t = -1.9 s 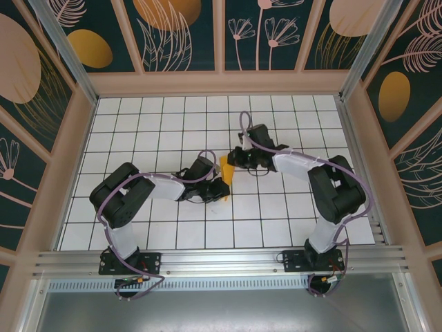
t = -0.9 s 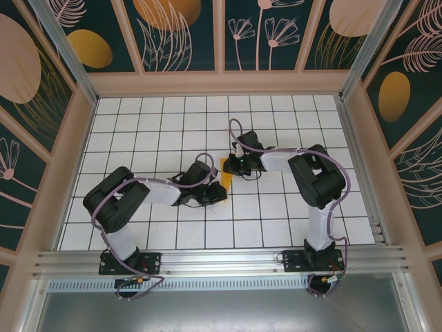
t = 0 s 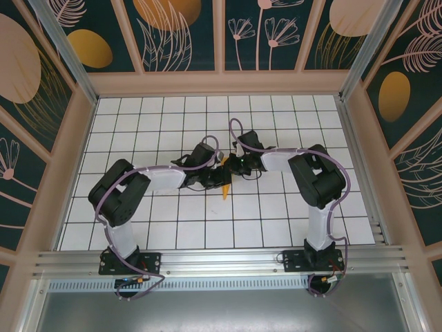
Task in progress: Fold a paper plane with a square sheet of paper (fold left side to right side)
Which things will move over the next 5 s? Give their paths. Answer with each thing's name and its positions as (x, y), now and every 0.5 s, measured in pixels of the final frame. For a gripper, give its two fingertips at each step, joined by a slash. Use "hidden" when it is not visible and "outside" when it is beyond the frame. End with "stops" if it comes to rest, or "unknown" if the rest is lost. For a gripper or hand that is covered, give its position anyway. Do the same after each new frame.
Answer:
robot's left gripper: (230, 182)/(232, 181) (228, 187)/(230, 186) (224, 190)/(226, 190) (222, 187)/(225, 187) (226, 192)/(228, 192) (223, 196)/(226, 196) (223, 201)/(225, 201) (216, 189)/(221, 189) (184, 161)/(200, 158) (176, 157)/(194, 153) (171, 157)/(190, 152)
robot's right gripper: (225, 169)/(226, 170) (225, 169)/(226, 170) (224, 170)/(226, 170) (224, 170)/(226, 170) (224, 170)/(226, 170) (224, 170)/(226, 170) (224, 170)/(226, 170) (221, 161)/(225, 163) (225, 157)/(238, 159) (231, 169)/(232, 169) (224, 171)/(224, 171)

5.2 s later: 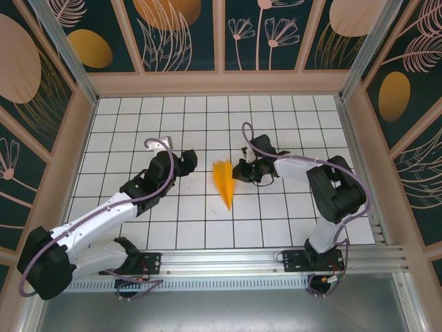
orange paper plane: (224, 181) (229, 182) (227, 182) (226, 181) (224, 169) (228, 156) (230, 147) stops
robot's left gripper: (170, 157)/(190, 152) (169, 157)/(191, 152) (166, 158)/(189, 152) (166, 158)/(189, 152) (165, 159)/(188, 153) (163, 159)/(187, 154) (164, 160)/(188, 155) (164, 160)/(188, 156) (164, 160)/(188, 156) (150, 154)/(174, 145) (116, 149)/(141, 138)
robot's right gripper: (233, 176)/(234, 177) (229, 171)/(240, 171) (224, 189)/(234, 188) (225, 191)/(231, 191) (224, 173)/(227, 173) (227, 151)/(229, 151) (230, 154)/(232, 154) (228, 156)/(233, 156) (228, 155)/(236, 155) (241, 136)/(256, 136) (297, 145)/(323, 151)

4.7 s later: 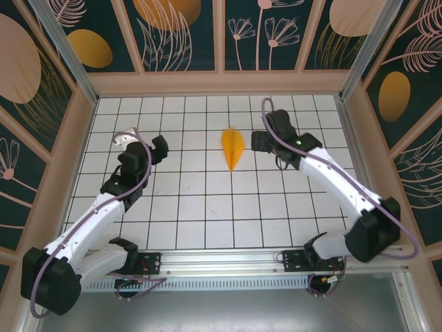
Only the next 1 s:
robot's left gripper: (135, 149)/(158, 139) (112, 155)/(137, 145) (117, 157)/(142, 151)
robot's right gripper: (258, 139)/(281, 139) (305, 157)/(330, 165) (297, 151)/(320, 154)

